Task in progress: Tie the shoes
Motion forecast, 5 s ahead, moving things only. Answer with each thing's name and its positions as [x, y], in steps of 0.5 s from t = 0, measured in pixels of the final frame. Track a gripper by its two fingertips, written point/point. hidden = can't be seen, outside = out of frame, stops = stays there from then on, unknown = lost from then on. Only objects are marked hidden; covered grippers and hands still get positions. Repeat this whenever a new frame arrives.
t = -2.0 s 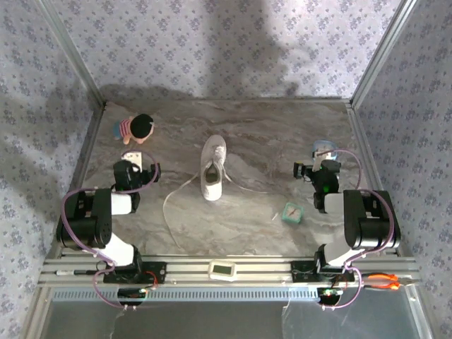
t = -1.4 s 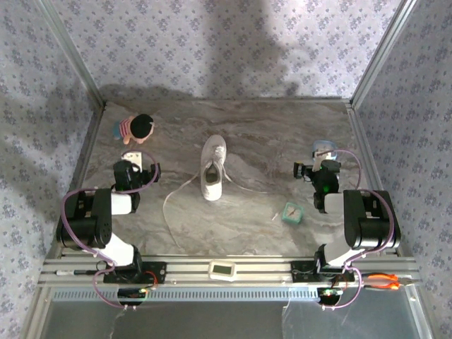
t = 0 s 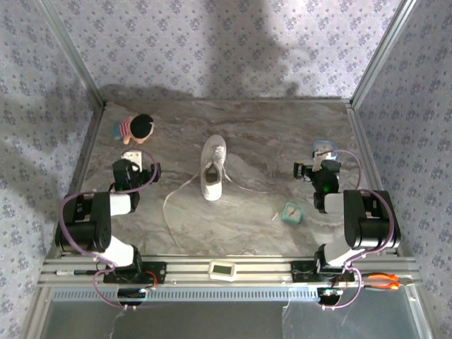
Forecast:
white sneaker: [213, 167] [213, 167] [213, 167] [213, 167] [213, 167] [213, 167] [213, 167] [213, 167] [213, 169] [213, 179] [213, 189]
white shoelace: [213, 189] [213, 189] [213, 189] [213, 189] [214, 188] [215, 187] [214, 187] [215, 186] [218, 180] [219, 184] [220, 187]
robot's left gripper: [132, 164]/[155, 163] [134, 157]/[156, 156] [155, 191]/[173, 189] [160, 199]/[174, 196] [165, 184]/[165, 184] [163, 177]/[171, 176] [162, 200]/[173, 198] [171, 196]/[171, 196] [196, 179]/[196, 179] [199, 198]/[199, 198] [186, 182]/[186, 182]
robot's right gripper: [300, 162]/[324, 163] [289, 148]/[310, 146] [261, 180]/[280, 176] [270, 191]/[289, 189] [275, 187]/[278, 186] [271, 178]/[271, 178] [268, 173]/[268, 173] [266, 171]/[266, 171] [233, 177]/[233, 177] [224, 198]/[224, 198] [243, 187]/[243, 187]

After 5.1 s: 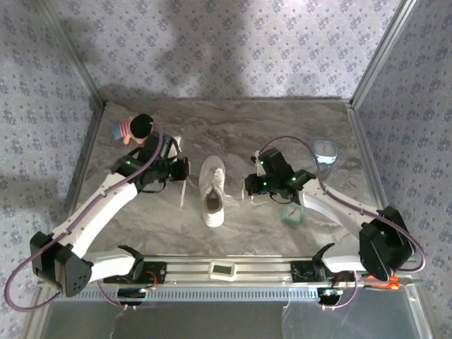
white shoelace: [220, 188] [232, 179] [233, 183] [239, 189] [233, 191] [226, 191] [223, 192] stops
robot's left gripper: [187, 170]/[187, 170] [225, 151]/[225, 151] [223, 162]/[223, 162] [247, 185]/[254, 189] [210, 167]/[221, 171] [172, 174]/[183, 173] [182, 185]/[192, 186] [197, 188]/[206, 198] [202, 181]/[212, 189] [204, 180]/[204, 180] [200, 177]/[200, 177]
robot's right gripper: [246, 185]/[246, 185] [259, 177]/[259, 177] [258, 176]/[258, 176] [259, 169]/[259, 169] [252, 165]/[252, 165] [213, 163]/[213, 163] [206, 170]/[206, 170] [202, 164]/[202, 164] [203, 165]/[203, 165] [236, 164]/[250, 168] [243, 204]/[257, 206]

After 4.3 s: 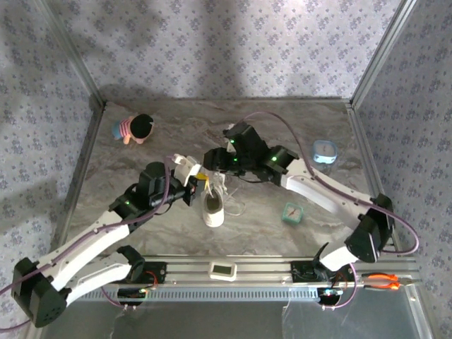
white shoelace: [223, 191] [223, 191] [222, 190] [222, 190] [225, 185] [227, 184] [227, 188] [222, 199] [222, 205] stops
robot's left gripper: [207, 179]/[207, 179] [201, 181]/[201, 181] [199, 177]/[199, 177] [201, 169]/[201, 169] [226, 162]/[226, 162] [226, 142]/[226, 142] [231, 170]/[231, 170] [198, 218]/[198, 218] [191, 214]/[192, 215] [192, 210]/[193, 211] [193, 206]/[194, 207]
robot's right gripper: [205, 162]/[216, 165] [250, 193]/[264, 197] [242, 209]/[252, 210] [246, 200]/[246, 200] [241, 190]/[241, 190] [254, 182]/[254, 182] [249, 184]/[249, 184] [251, 199]/[251, 199] [253, 211]/[261, 208] [233, 200]/[239, 197] [216, 197]/[222, 193]

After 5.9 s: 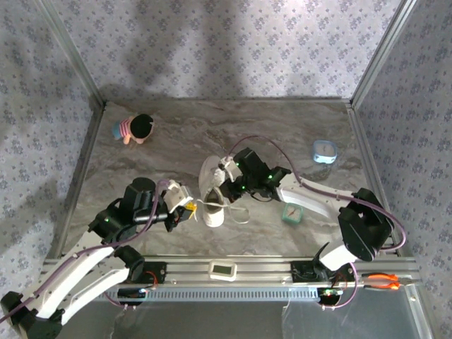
white shoelace: [222, 203] [225, 196] [226, 196] [225, 196] [225, 196] stops
robot's left gripper: [195, 208]/[195, 208] [215, 187]/[215, 187] [223, 177]/[223, 177] [221, 181]/[221, 181] [215, 195]/[215, 195] [217, 190]/[217, 190] [218, 181]/[218, 181] [200, 179]/[200, 179] [184, 190]/[194, 198] [186, 187]/[198, 190] [197, 194]/[207, 198]
robot's right gripper: [221, 190]/[221, 189] [224, 182]/[224, 182] [223, 180]/[223, 180] [222, 180]/[222, 180] [221, 181]/[221, 181] [221, 181]/[221, 181] [222, 182]/[222, 182] [223, 183]/[223, 183] [220, 188]/[220, 188] stops

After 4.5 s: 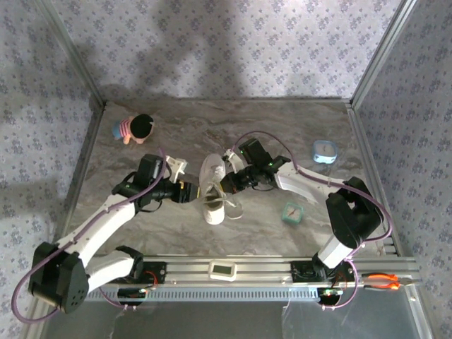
robot's left gripper: [186, 187]/[198, 191] [197, 194]/[207, 198] [203, 196]/[206, 198] [202, 197]/[202, 197] [207, 191]/[207, 191] [209, 187]/[209, 187] [212, 186]/[212, 186] [212, 190]/[212, 190] [212, 192]/[212, 192] [213, 188]/[213, 188] [216, 185]/[216, 185]
robot's right gripper: [220, 188]/[220, 188] [220, 189]/[220, 189] [220, 189]/[220, 189] [221, 188]/[221, 188] [221, 186]/[221, 186] [221, 184]/[221, 184] [221, 183]/[221, 183] [222, 182]/[222, 182] [222, 182]/[222, 182] [221, 182]/[221, 182] [222, 180]/[228, 179]

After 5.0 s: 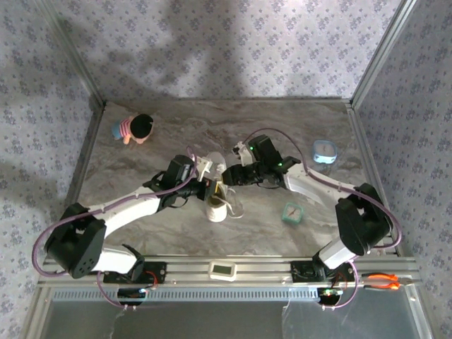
white shoelace: [225, 195] [226, 195] [226, 195] [226, 194] [226, 192] [225, 189] [224, 186] [223, 184] [222, 185] [217, 184] [210, 184]
robot's left gripper: [216, 185]/[216, 185] [217, 185]/[217, 185] [217, 185]/[217, 185] [217, 185]/[217, 185] [211, 181]/[219, 185] [197, 169]/[207, 174] [211, 164]/[219, 169] [216, 162]/[216, 162] [208, 161]/[208, 161] [190, 161]/[190, 161] [170, 165]/[170, 165]
robot's right gripper: [222, 180]/[228, 179] [237, 176]/[241, 178] [227, 176]/[231, 181] [222, 176]/[223, 176] [221, 166]/[222, 166] [213, 153]/[213, 153] [212, 151]/[212, 151] [208, 151]/[214, 151] [255, 164]/[260, 166] [241, 179]/[245, 181] [238, 183]/[243, 185]

